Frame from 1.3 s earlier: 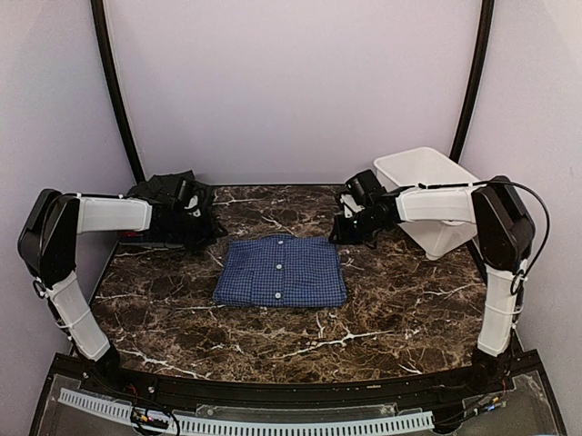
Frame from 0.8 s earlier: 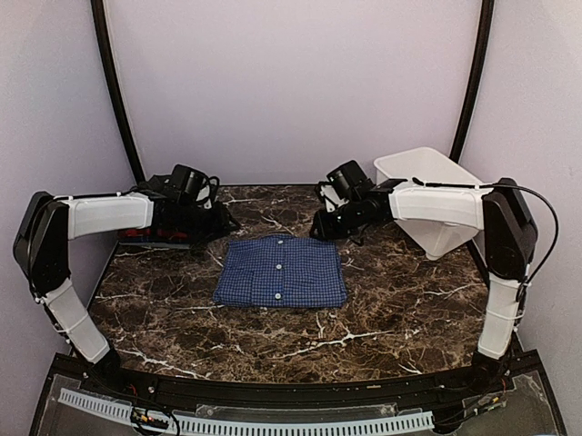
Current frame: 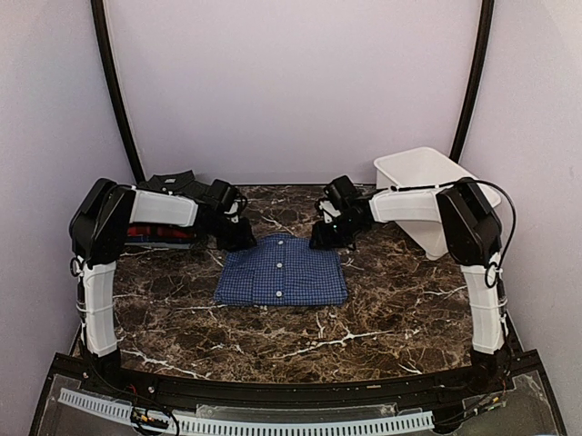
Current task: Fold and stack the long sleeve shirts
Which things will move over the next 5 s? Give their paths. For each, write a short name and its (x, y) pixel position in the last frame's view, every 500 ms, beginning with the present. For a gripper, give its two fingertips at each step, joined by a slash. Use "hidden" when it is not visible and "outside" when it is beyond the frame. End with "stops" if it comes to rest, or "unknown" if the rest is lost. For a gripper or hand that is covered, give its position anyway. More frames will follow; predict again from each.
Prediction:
blue checked shirt: (280, 271) (280, 271) (280, 271) (280, 271) (280, 271) (280, 271) (284, 271) (283, 271) (268, 271) (254, 261) (234, 235)
robot's left gripper: (249, 247)/(256, 244) (239, 227)/(250, 223) (232, 274)/(242, 270) (228, 300)/(238, 295) (211, 270)/(227, 263) (221, 281)/(239, 274) (235, 281)/(243, 278) (240, 278)/(242, 277) (220, 260)/(222, 260) (213, 250)/(215, 250) (218, 215)/(220, 215)
robot's right gripper: (312, 245)/(325, 245) (315, 223)/(335, 222) (313, 268)/(333, 266) (319, 284)/(339, 284) (325, 274)/(345, 273) (331, 271)/(352, 271) (331, 269)/(352, 269) (331, 269)/(351, 269) (326, 265)/(336, 265) (310, 271)/(318, 271) (275, 274)/(282, 273)

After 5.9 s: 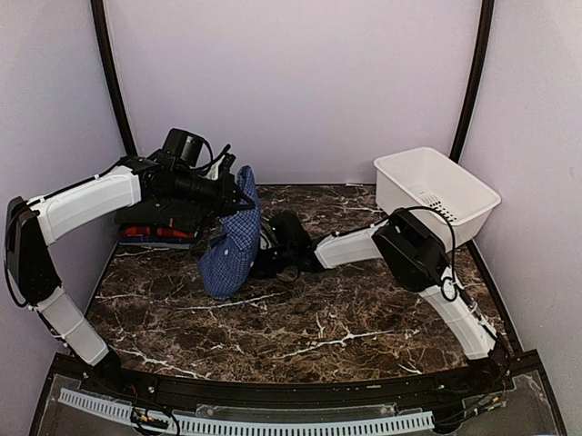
blue checked shirt: (233, 241) (231, 243) (251, 256) (271, 269) (271, 269) (275, 273) (282, 288) stops
robot's left gripper: (252, 207)/(253, 206) (250, 210)/(251, 209) (321, 264)/(342, 260) (236, 233)/(257, 223) (205, 279)/(230, 270) (227, 299)/(235, 296) (215, 314)/(233, 310) (204, 280)/(217, 275) (211, 283)/(223, 279) (221, 278)/(227, 276) (231, 267)/(232, 267)
robot's right gripper: (232, 268)/(239, 271) (270, 245)/(284, 253) (341, 217)/(362, 226) (324, 258)/(346, 259) (315, 271)/(335, 270) (328, 289)/(333, 288) (339, 299)/(352, 297) (317, 259)/(330, 257) (316, 261)/(328, 259) (311, 261)/(321, 260) (316, 253)/(316, 253)

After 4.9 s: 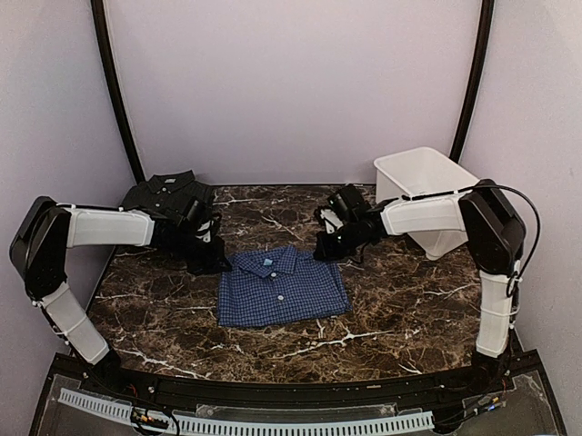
blue checked shirt: (282, 287) (283, 282) (284, 280) (284, 280) (284, 280) (298, 280) (322, 281) (339, 282) stops
robot's left gripper: (230, 269)/(231, 269) (241, 253)/(241, 253) (234, 263)/(240, 261) (218, 235)/(229, 232) (234, 262)/(238, 261) (238, 266)/(242, 265) (279, 272)/(283, 271) (289, 265)/(296, 263) (262, 231)/(276, 227) (191, 247)/(204, 238) (175, 257)/(181, 246)
robot's right gripper: (315, 256)/(316, 256) (323, 247)/(323, 247) (330, 261)/(336, 261) (322, 241)/(335, 240) (314, 260)/(326, 260) (326, 265)/(336, 265) (365, 265)/(376, 266) (374, 267)/(386, 268) (369, 227)/(390, 230) (371, 190)/(393, 196) (382, 169)/(403, 176)

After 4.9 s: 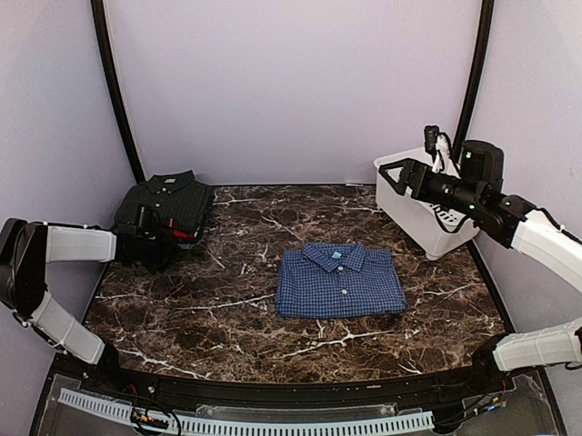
dark pinstriped shirt: (166, 202) (166, 202) (166, 202) (167, 204) (179, 214) (208, 224) (230, 220) (233, 218) stops
red and black plaid shirt: (164, 217) (164, 217) (164, 217) (165, 219) (178, 229) (206, 239) (228, 236) stops
navy plaid shirt: (164, 223) (164, 223) (164, 223) (165, 225) (178, 235) (206, 246) (228, 243) stops
light grey-blue shirt: (164, 228) (164, 228) (164, 228) (165, 230) (178, 240) (206, 252) (228, 248) stops
robot's left gripper: (174, 260)/(182, 249) (182, 256)/(186, 247) (185, 253)/(189, 245) (188, 249)/(189, 249) (205, 265)/(206, 264) (230, 284)/(231, 283) (252, 276)/(254, 274) (257, 279)/(265, 271) (273, 269)/(290, 263) (272, 285)/(291, 282) (277, 282)/(294, 281)
robot's right gripper: (380, 169)/(402, 176) (389, 164)/(411, 171) (392, 165)/(414, 172) (392, 165)/(414, 173) (382, 171)/(405, 178) (375, 180)/(397, 186) (372, 187)/(394, 194) (369, 201)/(393, 208) (376, 239)/(403, 244) (385, 267)/(412, 271) (384, 278)/(407, 282)

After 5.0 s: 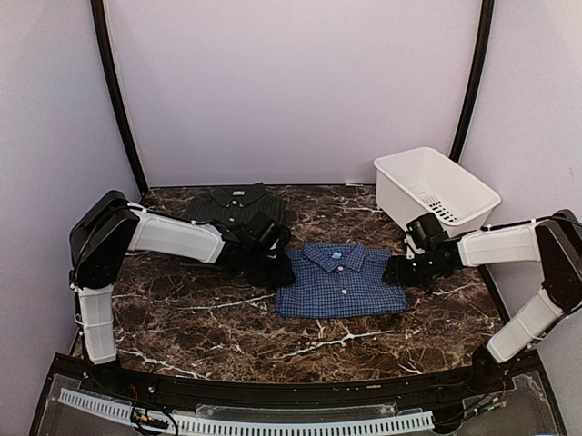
blue checked shirt: (339, 282) (341, 283) (348, 282) (328, 246) (283, 206) (244, 197) (230, 205) (232, 213) stops
robot's left gripper: (278, 282)/(295, 281) (293, 286)/(297, 285) (308, 276)/(309, 276) (314, 230)/(315, 230) (257, 190)/(258, 189) (203, 180)/(204, 180) (191, 213)/(195, 212) (173, 221)/(191, 215) (165, 193)/(196, 184) (240, 198)/(275, 194) (300, 220)/(332, 221)
robot's right gripper: (384, 278)/(406, 281) (379, 279)/(387, 280) (387, 273)/(388, 273) (377, 228)/(378, 228) (323, 184)/(324, 184) (274, 183)/(274, 184) (270, 214)/(279, 217) (280, 235)/(294, 239) (290, 202)/(316, 207) (321, 175)/(353, 182) (344, 172)/(376, 180)

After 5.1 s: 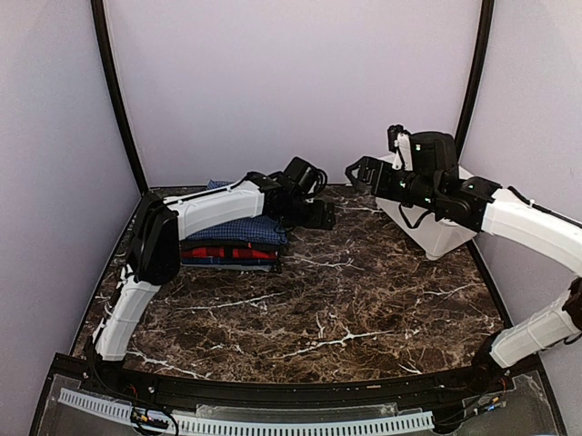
blue checked shirt: (232, 213) (232, 213) (216, 213) (182, 211) (163, 207) (161, 206) stops
dark pinstriped shirt: (234, 220) (234, 220) (217, 221) (183, 220) (164, 216) (162, 214) stops
red and black plaid shirt: (232, 233) (232, 233) (216, 233) (182, 230) (163, 226) (161, 224) stops
navy plaid shirt: (232, 241) (232, 241) (216, 240) (182, 237) (163, 232) (161, 230) stops
light grey-blue shirt: (232, 246) (232, 246) (216, 246) (182, 243) (163, 237) (161, 236) stops
robot's left gripper: (302, 222)/(335, 223) (298, 236)/(330, 237) (278, 238)/(309, 236) (232, 241)/(262, 235) (204, 232)/(232, 223) (205, 211)/(231, 202) (219, 198)/(246, 191) (234, 175)/(265, 171) (210, 182)/(243, 182) (208, 186)/(240, 189) (202, 180)/(235, 183)
robot's right gripper: (347, 171)/(379, 179) (352, 182)/(385, 189) (350, 185)/(383, 192) (343, 192)/(375, 198) (338, 196)/(370, 202) (336, 202)/(367, 208) (336, 207)/(367, 211) (347, 193)/(379, 195) (373, 179)/(405, 181) (372, 182)/(406, 179) (378, 178)/(410, 178)

